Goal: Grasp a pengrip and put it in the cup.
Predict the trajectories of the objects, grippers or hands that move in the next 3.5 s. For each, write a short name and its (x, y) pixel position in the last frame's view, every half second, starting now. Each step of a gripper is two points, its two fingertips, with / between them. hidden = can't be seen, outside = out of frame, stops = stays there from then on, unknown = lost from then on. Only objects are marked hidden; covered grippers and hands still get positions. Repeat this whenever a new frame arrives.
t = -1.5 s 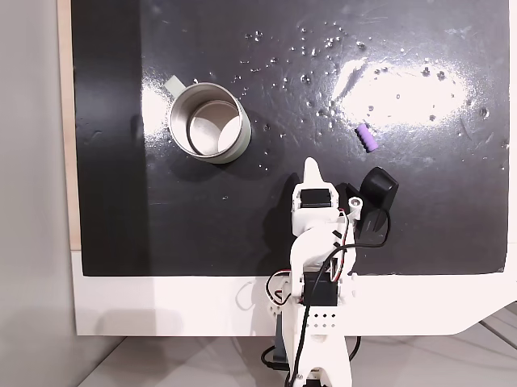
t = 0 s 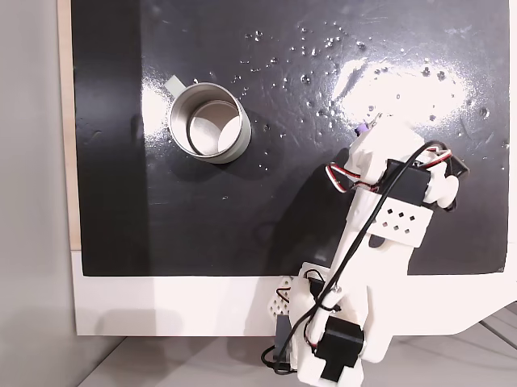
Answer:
purple pen grip: (367, 138) (367, 138) hidden (367, 138) hidden (274, 98) hidden hidden
gripper: (365, 141)/(376, 128) (356, 155)/(374, 137) (357, 157)/(374, 142) (365, 148)/(368, 145) (355, 136)/(356, 135) (278, 110)/(278, 109) (204, 115)/(204, 115) (201, 115)/(195, 87)

